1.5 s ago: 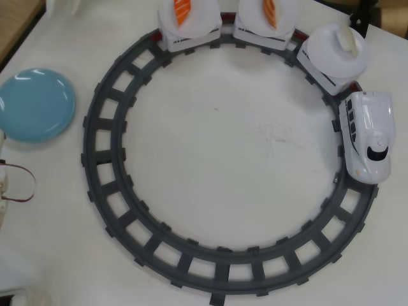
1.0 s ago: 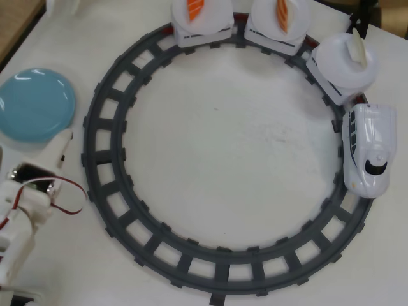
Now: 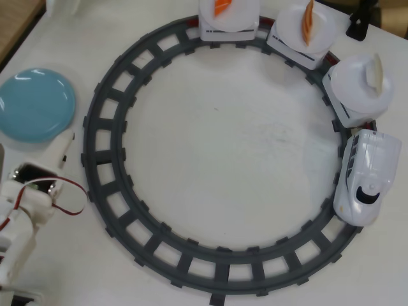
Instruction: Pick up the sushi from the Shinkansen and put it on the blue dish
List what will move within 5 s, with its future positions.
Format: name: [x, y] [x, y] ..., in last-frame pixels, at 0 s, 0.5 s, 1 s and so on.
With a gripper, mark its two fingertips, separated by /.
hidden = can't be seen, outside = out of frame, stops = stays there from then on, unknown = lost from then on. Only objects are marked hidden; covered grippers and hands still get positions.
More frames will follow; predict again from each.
white squid sushi: [375, 74] [381, 88] [386, 102] [391, 118] [394, 134] [395, 149] [394, 164] [391, 180] [387, 194] [379, 208] [372, 222]
shrimp sushi: [310, 23] [321, 31] [332, 40] [342, 49] [352, 59] [360, 70] [366, 82] [372, 95] [376, 108] [378, 122] [379, 136]
orange salmon sushi: [223, 2] [237, 2] [250, 3] [265, 4] [279, 7] [293, 10] [305, 15] [317, 22] [329, 30] [339, 40] [349, 50]
white toy Shinkansen engine: [367, 177] [363, 189] [358, 202] [351, 214] [342, 225] [332, 236] [321, 245] [309, 253] [296, 259] [279, 264] [261, 268]
train car with white plate: [360, 89] [365, 102] [370, 115] [374, 129] [376, 142] [376, 155] [374, 168] [370, 182] [366, 195] [359, 206] [352, 218]
train car with white plate: [303, 33] [314, 41] [325, 49] [335, 58] [344, 68] [352, 80] [359, 91] [365, 103] [370, 115] [373, 127] [375, 140]
train car with white plate: [229, 10] [242, 12] [255, 13] [268, 17] [280, 21] [293, 27] [303, 33] [314, 41] [324, 49] [334, 59] [342, 67]
white robot gripper: [71, 132]/[68, 137] [99, 149]/[96, 154] [127, 166]/[123, 170] [189, 189]/[184, 191] [222, 171]/[217, 175] [226, 178]/[221, 180] [248, 173]/[240, 175] [277, 181]/[254, 190] [316, 218]/[298, 221] [326, 209]/[310, 222] [332, 217]/[318, 235]

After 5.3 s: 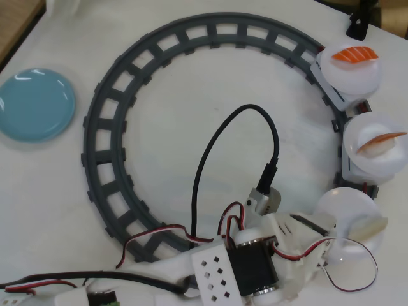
white squid sushi: [367, 229] [356, 242] [343, 253] [329, 264] [317, 272] hidden hidden hidden hidden [117, 112] [66, 100]
shrimp sushi: [380, 144] [379, 158] [377, 171] [373, 185] [368, 198] [360, 211] [354, 220] [349, 226] [341, 234] [329, 244] [315, 252]
orange salmon sushi: [355, 55] [363, 67] [370, 79] [376, 93] [381, 107] [384, 120] [386, 131] [387, 139] [387, 151] [385, 165] [381, 180]
white toy Shinkansen engine: [250, 270] [234, 270] [218, 269] [204, 265] [190, 260] [178, 254] [169, 249] [162, 245] [153, 241] [142, 233] [131, 222]
train car with white plate: [347, 224] [337, 235] [326, 244] [313, 252] [299, 259] [285, 263] [275, 267] [266, 268] [252, 269] [236, 269] [219, 268]
train car with white plate: [376, 147] [374, 161] [372, 174] [367, 188] [362, 201] [355, 212] [349, 221] [344, 226] [336, 234] [325, 243] [312, 251]
train car with white plate: [347, 73] [355, 84] [362, 96] [367, 108] [372, 120] [374, 133] [376, 143] [376, 150] [375, 160] [373, 173] [368, 187]
white robot gripper: [335, 221]/[323, 244] [318, 233]/[309, 254] [302, 246]/[297, 267] [303, 255]/[298, 276] [306, 260]/[300, 281] [303, 267]/[297, 286] [302, 272]/[296, 288] [281, 254]/[278, 268] [200, 180]/[201, 193] [109, 107]/[109, 122] [60, 94]/[62, 110]

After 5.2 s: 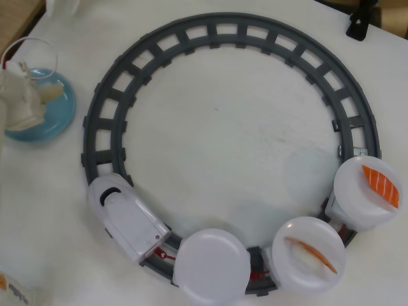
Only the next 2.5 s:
white squid sushi: [46, 95] [38, 99] [25, 102] stops
shrimp sushi: [310, 256] [295, 262] [279, 267] [262, 270] [246, 271] [232, 271]
orange salmon sushi: [380, 186] [375, 200] [368, 214] [359, 226] [349, 238] [339, 247]
white toy Shinkansen engine: [127, 217] [120, 205] [113, 191] [109, 178] [105, 164] [102, 154]
train car with white plate: [212, 267] [196, 263] [181, 257] [167, 250] [154, 243] [144, 235]
train car with white plate: [307, 254] [293, 260] [278, 264] [262, 267] [246, 270] [233, 270]
train car with white plate: [367, 193] [360, 205] [352, 218] [342, 228] [332, 238] [323, 245]
white robot gripper: [40, 89]/[43, 105] [32, 93]/[36, 108] [19, 96]/[24, 112] outside outside outside

